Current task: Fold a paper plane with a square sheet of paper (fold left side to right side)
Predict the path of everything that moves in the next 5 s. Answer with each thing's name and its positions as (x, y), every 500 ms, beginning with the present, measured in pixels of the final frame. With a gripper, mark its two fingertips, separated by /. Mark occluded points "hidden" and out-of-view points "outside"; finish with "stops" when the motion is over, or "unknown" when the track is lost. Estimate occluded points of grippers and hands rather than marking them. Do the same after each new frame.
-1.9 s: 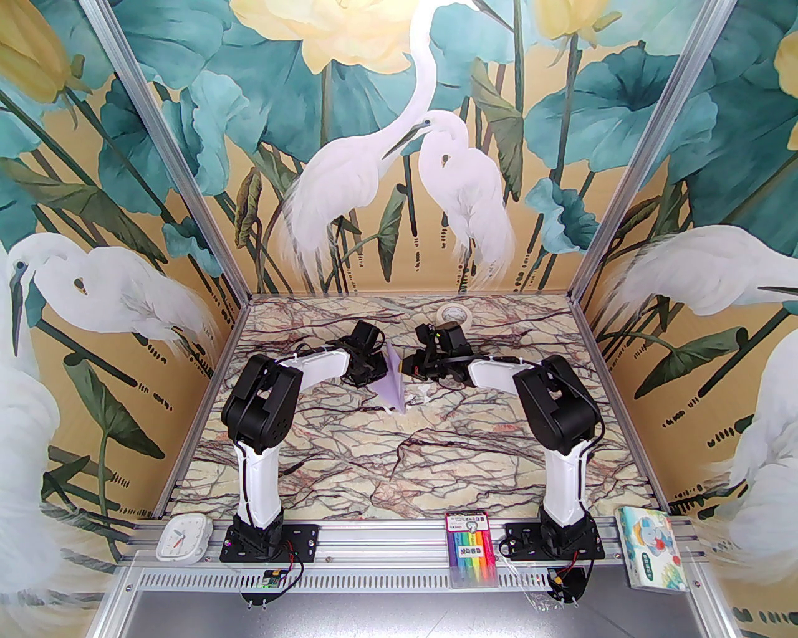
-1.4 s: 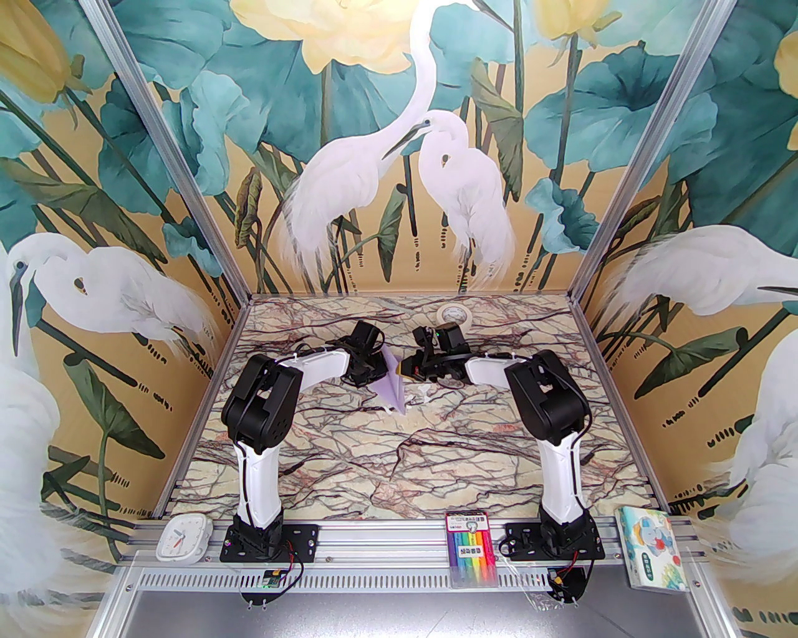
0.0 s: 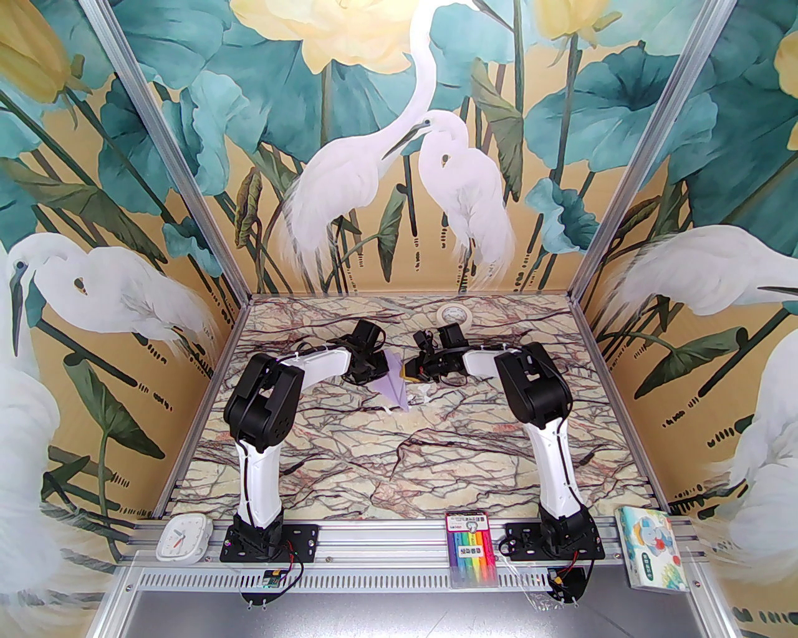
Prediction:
left gripper: (385, 371)/(382, 375) (391, 383)/(387, 387) (394, 394)/(391, 397) (397, 399)/(393, 401) (399, 399)/(395, 401) (400, 400)/(397, 403) (400, 400)/(397, 403) (400, 400)/(397, 403) (398, 399)/(394, 402) (386, 388)/(382, 391) (381, 375)/(378, 379)

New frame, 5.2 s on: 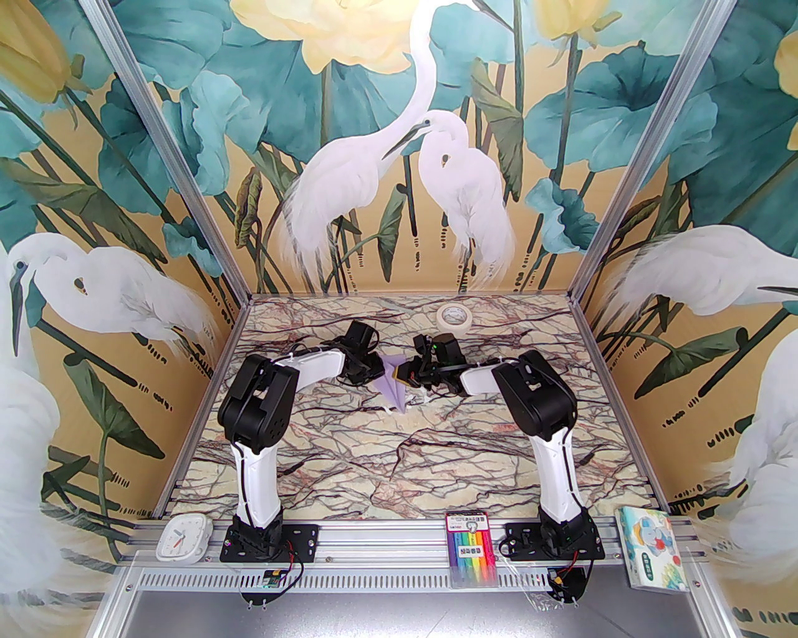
left gripper: (383, 371)/(379, 375) (384, 369)/(380, 373) (384, 367)/(381, 371) (385, 365)/(382, 369) (397, 393)/(394, 397) (402, 401)/(399, 404) (403, 403)/(399, 405) (402, 403)/(398, 406) (400, 403)/(397, 406) (395, 401)/(391, 404) (390, 398)/(386, 402)

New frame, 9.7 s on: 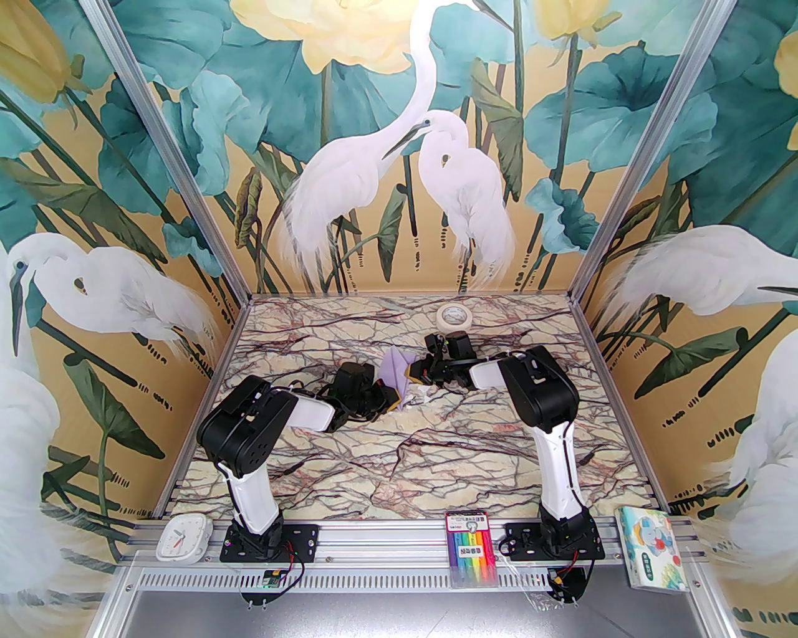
left gripper: (399, 399)/(397, 404) (400, 400)/(398, 405) (402, 400)/(399, 405) (403, 400)/(400, 405) (403, 399)/(401, 404) (404, 399)/(401, 404) (403, 390)/(401, 395) (403, 377)/(401, 382) (404, 375)/(401, 380) (403, 370)/(401, 375) (403, 364)/(400, 369)

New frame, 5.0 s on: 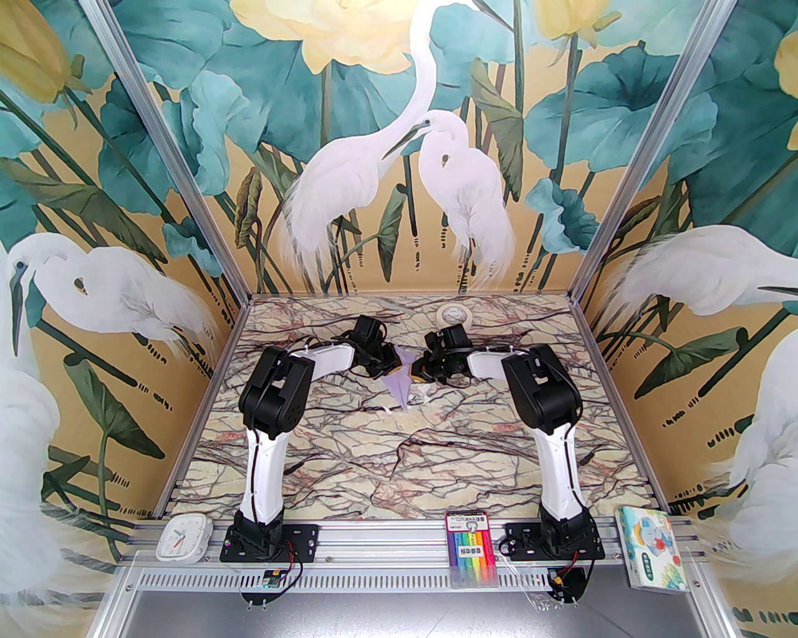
left gripper: (403, 364)/(400, 369) (403, 364)/(400, 369) (403, 364)/(400, 369) (403, 364)/(400, 369) (403, 364)/(400, 369) (403, 364)/(400, 369) (403, 364)/(400, 369) (401, 356)/(399, 361) (398, 344)/(396, 349) (387, 331)/(381, 345) (388, 348)/(377, 367)
right gripper: (409, 373)/(410, 378) (413, 370)/(414, 375) (395, 378)/(397, 383) (397, 384)/(398, 389) (403, 402)/(404, 407) (404, 390)/(405, 395) (398, 385)/(399, 390) (399, 388)/(400, 392) (400, 389)/(401, 394) (402, 385)/(403, 390) (406, 377)/(407, 381)

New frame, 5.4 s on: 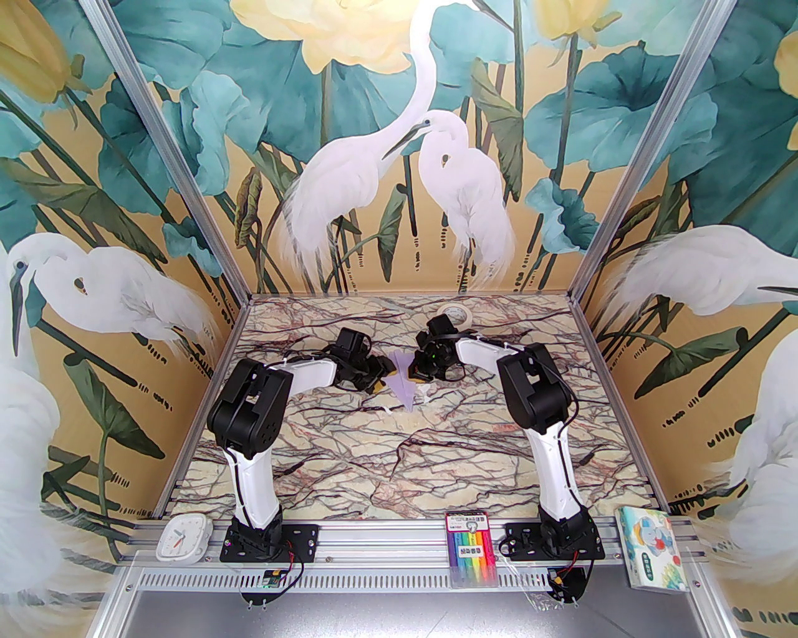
purple folded paper: (403, 378) (403, 378) (404, 378) (407, 376) (410, 375) (407, 374) (389, 374) (380, 383) stops
left gripper: (397, 369)/(382, 388) (400, 370)/(384, 389) (408, 366)/(389, 386) (409, 367)/(398, 380) (411, 368)/(406, 374) (408, 367)/(405, 372) (394, 362)/(390, 366) (390, 376)/(387, 380) (398, 381)/(393, 384) (384, 386)/(379, 390) (384, 393)/(379, 397)
right gripper: (408, 375)/(409, 380) (408, 375)/(409, 380) (408, 376)/(409, 381) (416, 371)/(418, 377) (425, 365)/(427, 373) (436, 353)/(454, 371) (446, 347)/(468, 365) (465, 354)/(485, 370) (459, 361)/(479, 376) (420, 375)/(438, 386) (408, 378)/(427, 391)

